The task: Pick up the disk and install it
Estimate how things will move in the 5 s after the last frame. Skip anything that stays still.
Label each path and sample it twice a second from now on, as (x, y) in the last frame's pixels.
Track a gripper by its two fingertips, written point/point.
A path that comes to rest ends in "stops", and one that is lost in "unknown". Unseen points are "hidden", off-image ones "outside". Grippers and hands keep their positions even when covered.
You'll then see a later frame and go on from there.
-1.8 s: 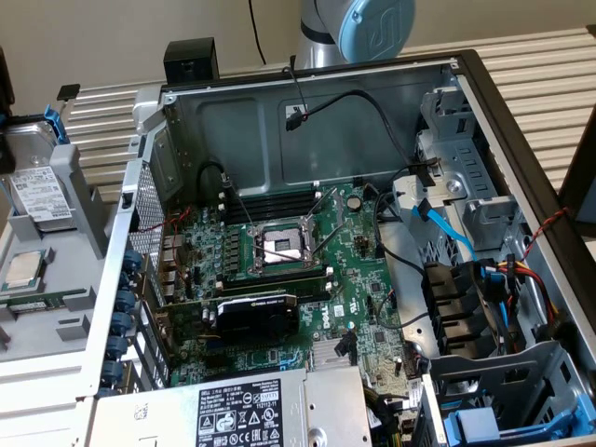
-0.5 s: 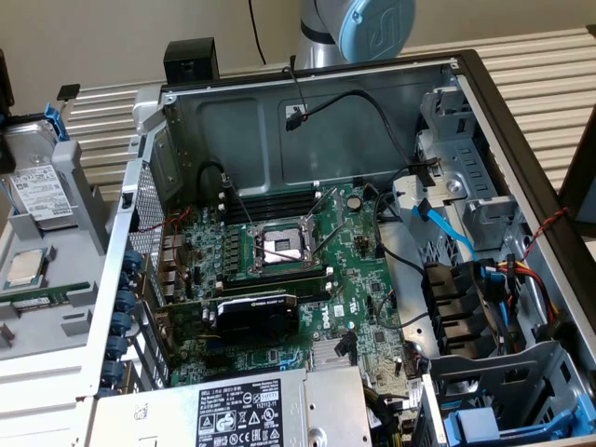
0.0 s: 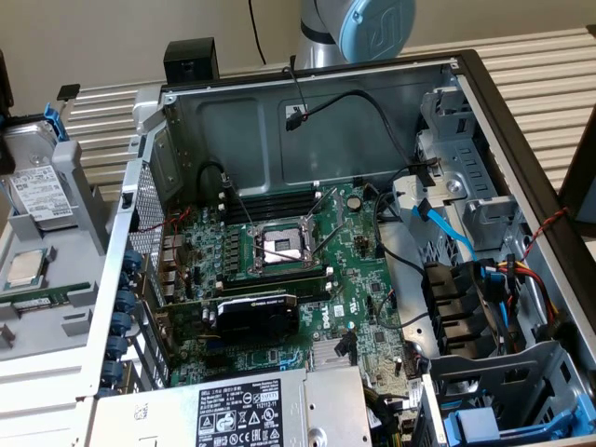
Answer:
black robot gripper: (7, 173)/(21, 154) (7, 173)/(21, 154) (7, 173)/(19, 155) (7, 171)/(17, 156) (7, 171)/(15, 158) (7, 171)/(13, 160) stops

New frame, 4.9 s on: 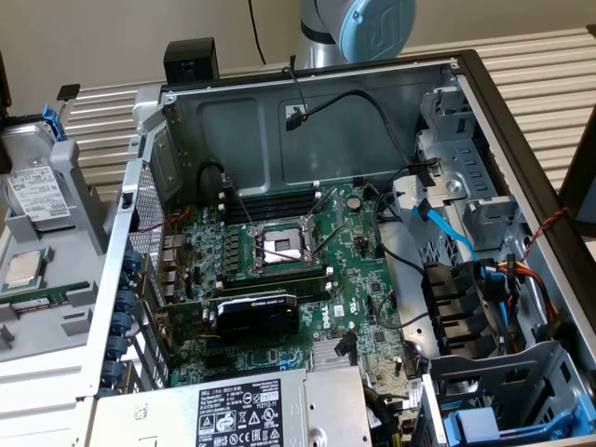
hard disk in blue caddy: (38, 175) (38, 174) (37, 171) (36, 168) (34, 163) (31, 155) (28, 144) (24, 132) (21, 119) (18, 103) (14, 88)
black robot gripper: (5, 172)/(10, 162) (4, 170)/(10, 160) (3, 168)/(9, 157) (2, 163)/(8, 153) (1, 159)/(6, 149) outside outside outside outside outside outside

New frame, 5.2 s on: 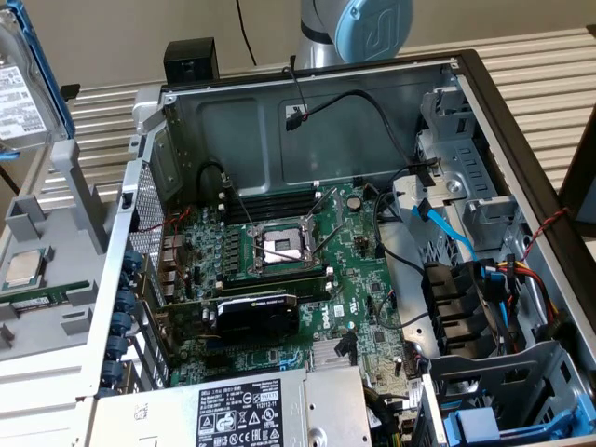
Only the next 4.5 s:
hard disk in blue caddy: (13, 82) (11, 66) (10, 53) (10, 47) (10, 42) (15, 36) (26, 25) (33, 12) hidden hidden

